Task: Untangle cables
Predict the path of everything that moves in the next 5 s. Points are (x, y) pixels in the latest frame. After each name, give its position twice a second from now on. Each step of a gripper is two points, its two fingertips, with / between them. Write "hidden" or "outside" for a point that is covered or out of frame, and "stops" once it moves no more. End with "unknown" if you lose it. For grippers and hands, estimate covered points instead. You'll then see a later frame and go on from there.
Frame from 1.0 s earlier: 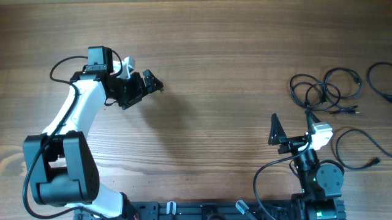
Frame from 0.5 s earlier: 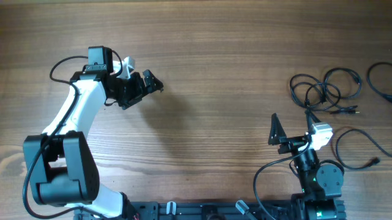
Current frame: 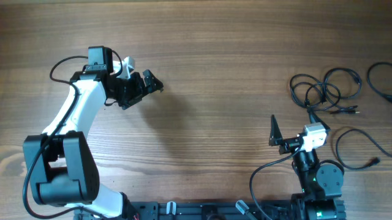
robot's left gripper: (143, 98)/(163, 86) (143, 98)/(163, 86) (143, 98)/(163, 86) (133, 78)/(159, 73) (133, 81)/(159, 80) (134, 109)/(161, 123) (131, 114)/(158, 126) (132, 117)/(159, 128) (104, 118)/(134, 115) (102, 117)/(134, 116) (103, 116)/(136, 117)

